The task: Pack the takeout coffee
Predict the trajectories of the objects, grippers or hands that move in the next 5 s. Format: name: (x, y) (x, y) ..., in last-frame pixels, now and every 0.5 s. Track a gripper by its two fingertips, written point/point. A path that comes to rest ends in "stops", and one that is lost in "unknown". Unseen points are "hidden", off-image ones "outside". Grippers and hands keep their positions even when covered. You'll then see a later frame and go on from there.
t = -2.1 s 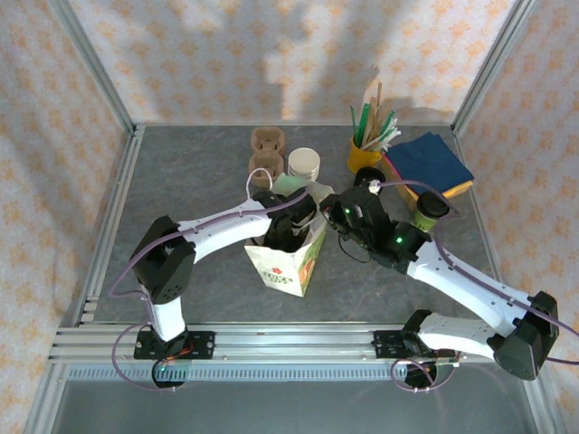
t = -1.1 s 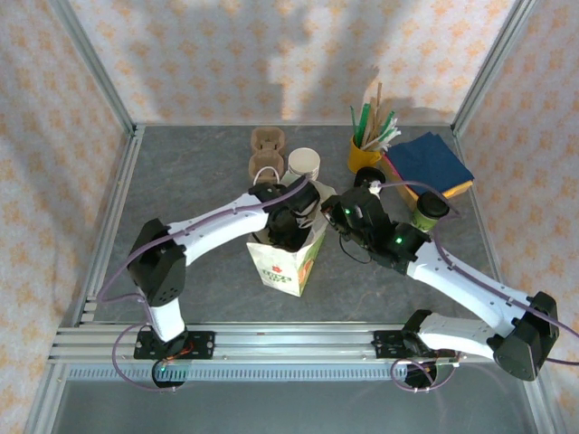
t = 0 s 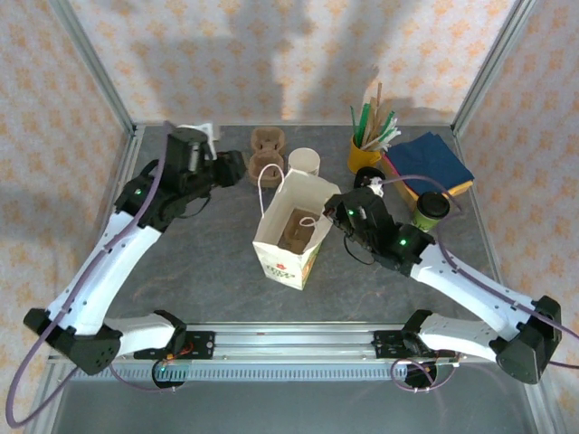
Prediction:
white paper bag with handles: (295, 230) (306, 235) (299, 247) (290, 226) (302, 222) (310, 217) stops
brown pulp cup carrier: (297, 235) (300, 230) (295, 236) (286, 233) (308, 231) stops
robot's left gripper: (228, 162)/(242, 159) (198, 186)/(211, 179) (200, 184)/(213, 177) (202, 186)/(215, 178) (200, 189)/(212, 182) (206, 184)/(218, 177) (209, 179)/(231, 167) (215, 188)/(237, 179) (219, 186)/(241, 178) stops
robot's right gripper: (331, 201)/(331, 201) (326, 196)/(327, 196) (317, 206)/(317, 206) (311, 182)/(311, 182) (324, 183)/(324, 183) (331, 176)/(340, 181) (403, 150)/(425, 166) (420, 185)/(446, 204) (424, 196)/(453, 211) (419, 195)/(447, 208) (421, 198)/(444, 209)

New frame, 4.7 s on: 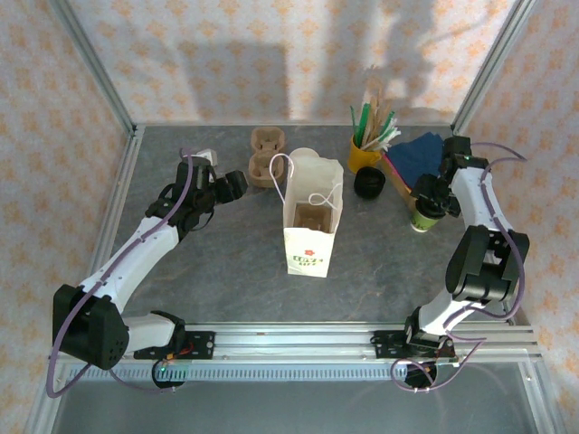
green coffee cup with black lid: (428, 212) (427, 212) (425, 212) (414, 212) (391, 215) (370, 221) (369, 222) (369, 222) (369, 222) (367, 219) (360, 213)
robot's left gripper: (219, 185)/(241, 179) (219, 185)/(241, 179) (219, 185)/(240, 179) (219, 185)/(240, 179) (219, 185)/(240, 179) (219, 185)/(240, 179) (219, 185)/(240, 179) (219, 185)/(240, 179) (219, 185)/(240, 179) (220, 185)/(239, 179) (227, 208)/(247, 204)
robot's right gripper: (419, 198)/(445, 210) (421, 198)/(443, 209) (418, 199)/(441, 210) (415, 200)/(437, 209) (374, 204)/(398, 208) (360, 215)/(386, 219) (358, 210)/(384, 213) (357, 211)/(384, 214) (357, 212)/(384, 215) (360, 211)/(382, 213) (355, 205)/(376, 207)

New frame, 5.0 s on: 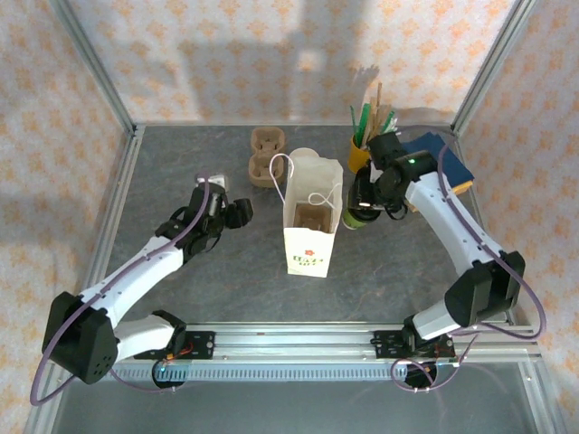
white paper bag with handles: (311, 217) (311, 217) (320, 215) (325, 215) (329, 215) (329, 216) (328, 217) (328, 217) (324, 217) (326, 216) (330, 216)
brown pulp cup carrier: (311, 229) (311, 229) (316, 228) (320, 229) (324, 230) hidden hidden hidden hidden hidden hidden
green coffee cup with black lid: (360, 213) (361, 185) (359, 157) (342, 184) (327, 205) hidden hidden hidden hidden hidden hidden
robot's left gripper: (227, 208)/(247, 205) (250, 229)/(270, 229) (273, 237)/(292, 238) (284, 231)/(303, 232) (282, 229)/(302, 229) (273, 222)/(294, 224) (265, 219)/(288, 221) (263, 220)/(286, 223) (265, 221)/(287, 223) (273, 226)/(294, 229) (281, 229)/(302, 235)
robot's right gripper: (355, 204)/(376, 206) (359, 179)/(380, 182) (363, 154)/(385, 158) (327, 183)/(350, 183) (328, 204)/(351, 203) (317, 205)/(338, 203) (317, 216)/(338, 213) (317, 228)/(339, 225) (311, 217)/(333, 215) (312, 211)/(334, 210) (317, 219)/(338, 217)

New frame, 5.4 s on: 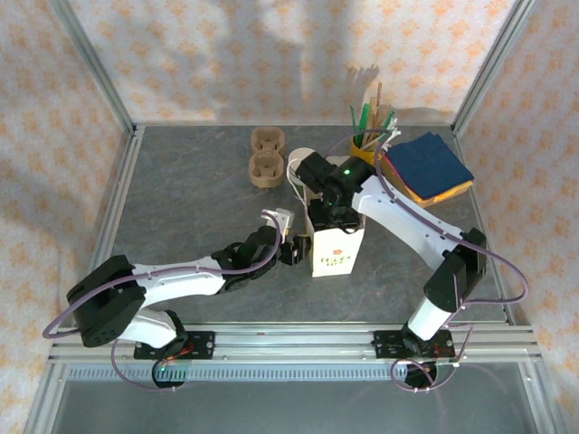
robot's right gripper: (319, 225)/(340, 223) (322, 229)/(343, 227) (323, 233)/(344, 231) (324, 233)/(345, 231) (324, 233)/(345, 231) (326, 233)/(347, 231) (327, 234)/(347, 232) (328, 236)/(348, 234) stops

